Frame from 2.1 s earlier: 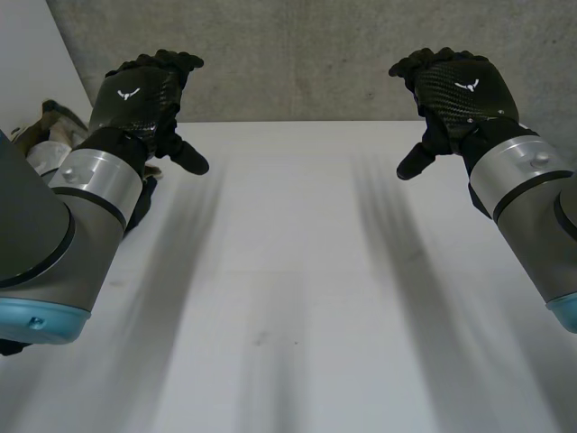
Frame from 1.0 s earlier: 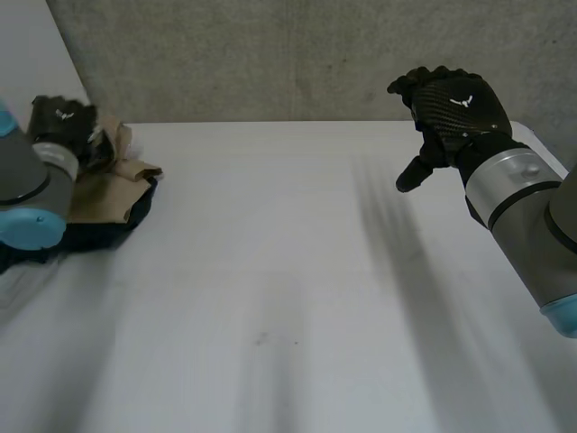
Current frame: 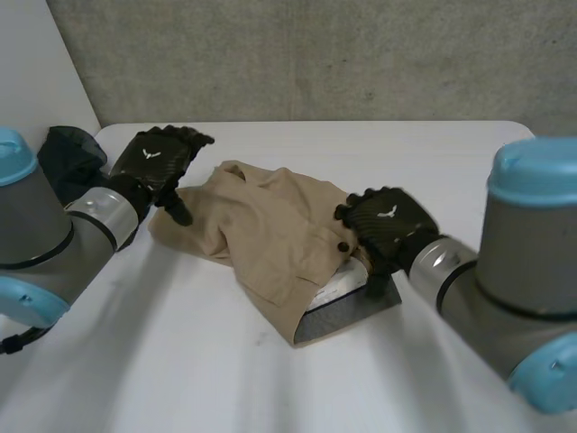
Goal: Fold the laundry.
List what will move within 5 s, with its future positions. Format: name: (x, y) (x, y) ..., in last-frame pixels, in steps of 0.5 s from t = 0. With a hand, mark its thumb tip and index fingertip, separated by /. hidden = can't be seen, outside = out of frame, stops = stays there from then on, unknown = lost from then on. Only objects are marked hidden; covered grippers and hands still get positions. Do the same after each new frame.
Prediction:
tan shorts: (281, 242) (281, 240) (288, 223) (320, 184) (335, 234) (350, 283) (335, 248) (320, 213) (318, 215) (335, 273) (344, 238)
left robot hand: (188, 221)/(211, 141) (164, 228)/(182, 178) (165, 201)/(176, 175) (173, 140)/(178, 117) (200, 183)/(209, 160) (227, 227)/(239, 204) (219, 209)/(228, 188) (211, 191)/(217, 172) (211, 221)/(219, 201) (224, 321)/(239, 298) (249, 205)/(261, 173)
right robot hand: (373, 292)/(338, 215) (297, 336)/(281, 260) (313, 278)/(301, 237) (432, 115)/(414, 78) (435, 183)/(412, 142) (438, 252)/(409, 206) (438, 236)/(415, 199) (438, 220)/(420, 192) (448, 242)/(428, 219) (473, 322)/(440, 297) (458, 228)/(438, 198)

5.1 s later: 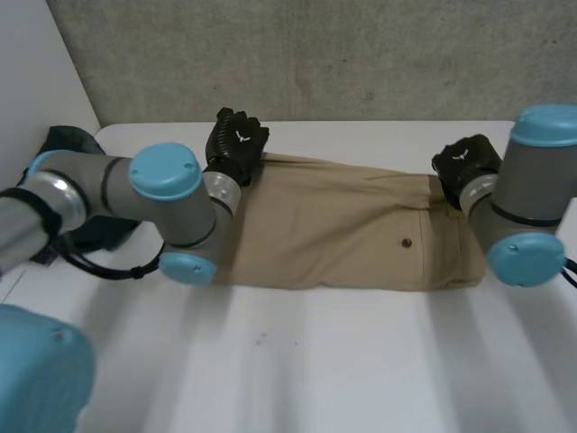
tan shorts: (345, 226) (337, 233) (351, 241) (379, 250) (369, 255) (350, 259) (350, 259) (350, 259) (402, 240) (467, 216) (532, 192)
left robot hand: (254, 171)/(265, 137) (243, 200)/(261, 131) (237, 221)/(256, 137) (235, 237)/(252, 149) (268, 264)/(284, 186) (309, 295)/(324, 228) (311, 225)/(353, 131) (303, 239)/(349, 144) (295, 242)/(338, 149) (287, 243)/(325, 153) (279, 244)/(312, 156)
right robot hand: (453, 200)/(437, 170) (457, 256)/(435, 200) (468, 251)/(445, 196) (484, 206)/(463, 170) (445, 234)/(423, 189) (392, 280)/(368, 220) (435, 262)/(428, 189) (400, 288)/(397, 230) outside outside outside

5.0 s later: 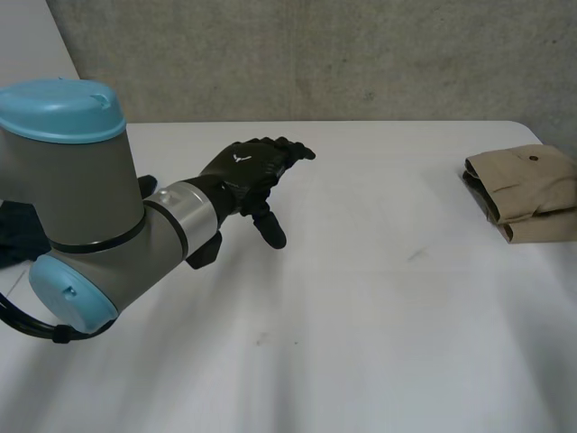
dark navy shorts: (72, 204) (72, 204) (74, 203) (127, 223) (214, 256) (279, 281) (280, 278) (281, 273) (305, 215) (291, 225) (279, 238)
left robot hand: (279, 244)/(312, 156) (212, 189)/(234, 98) (105, 200)/(119, 146) (90, 238)/(106, 196) (134, 259)/(155, 196) (172, 288)/(196, 214) (190, 305)/(210, 248) (206, 297)/(221, 252) (199, 169)/(211, 126) (202, 175)/(206, 108) (231, 216)/(239, 147)
right robot hand: outside (389, 188)/(363, 105) (380, 252)/(346, 172) (374, 291)/(332, 216) (375, 283)/(329, 213) (372, 285)/(326, 220) (389, 299)/(352, 245) (425, 300)/(395, 259) (472, 136)/(441, 101) (414, 140)/(389, 82) (395, 207)/(371, 135)

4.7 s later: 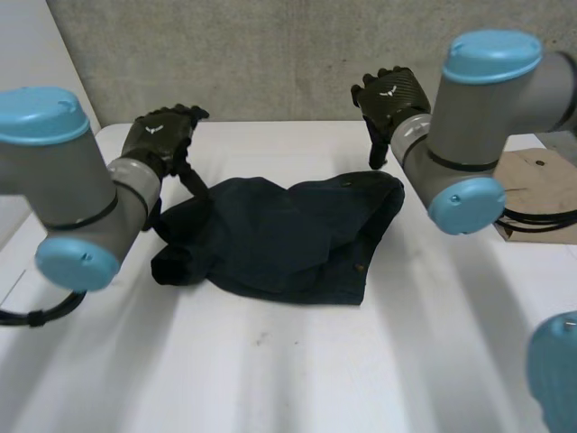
dark navy shorts: (279, 238) (279, 238) (279, 238) (279, 237) (279, 236) (281, 236) (272, 224) (266, 216) (265, 216) (263, 213) (264, 188)
left robot hand: (205, 196)/(206, 115) (251, 232)/(265, 172) (266, 255)/(285, 200) (238, 262)/(255, 194) (210, 268)/(226, 188) (232, 243)/(245, 198) (215, 190)/(228, 136) (191, 200)/(207, 136) (176, 258)/(193, 204) (170, 267)/(182, 232) (144, 174)/(157, 141)
right robot hand: (376, 165)/(354, 93) (411, 240)/(385, 168) (418, 288)/(391, 218) (391, 303)/(367, 236) (364, 319)/(342, 254) (365, 326)/(340, 259) (364, 330)/(336, 261) (360, 323)/(335, 263) (357, 300)/(337, 255) (356, 272)/(336, 236) (394, 194)/(365, 150)

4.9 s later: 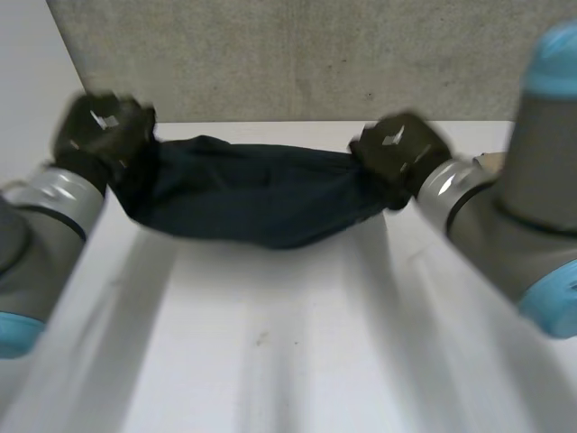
dark navy shorts: (257, 188) (286, 191) (300, 148) (307, 189) (314, 235) (317, 234) (317, 234) (303, 219) (292, 225) (286, 227) (281, 230)
left robot hand: (137, 179)/(151, 144) (165, 161)/(175, 131) (167, 134)/(173, 105) (173, 196)/(181, 165) (186, 245)/(196, 197) (189, 250)/(202, 182) (185, 261)/(196, 226) (185, 222)/(198, 189) (162, 170)/(180, 126) (172, 183)/(191, 142) (181, 196)/(202, 157)
right robot hand: (389, 204)/(358, 158) (409, 165)/(386, 126) (425, 123)/(404, 91) (422, 175)/(396, 145) (420, 228)/(391, 179) (417, 246)/(388, 176) (388, 281)/(368, 231) (408, 212)/(389, 170) (418, 210)/(387, 148) (387, 254)/(365, 198) (356, 297)/(344, 247)

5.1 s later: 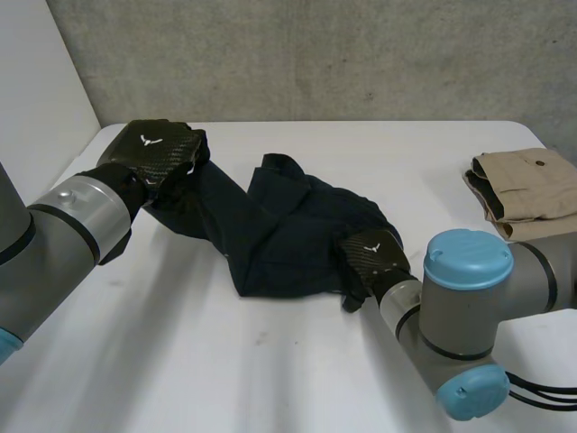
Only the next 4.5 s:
dark navy shorts: (279, 230) (268, 216) (276, 189) (314, 144) (308, 155) (302, 219) (308, 261) (311, 287) stops
left robot hand: (183, 198)/(204, 161) (179, 194)/(199, 159) (171, 159)/(188, 126) (157, 78)/(168, 48) (157, 120)/(166, 92) (169, 275)/(177, 244) (191, 262)/(214, 200) (219, 234)/(242, 168) (237, 224)/(255, 186) (220, 221)/(238, 188)
right robot hand: (350, 306)/(340, 257) (368, 245)/(351, 204) (396, 171)/(376, 135) (438, 75)/(420, 44) (433, 115)/(412, 84) (427, 267)/(401, 236) (442, 335)/(406, 298) (450, 375)/(407, 334) (446, 373)/(405, 332) (445, 373)/(405, 331)

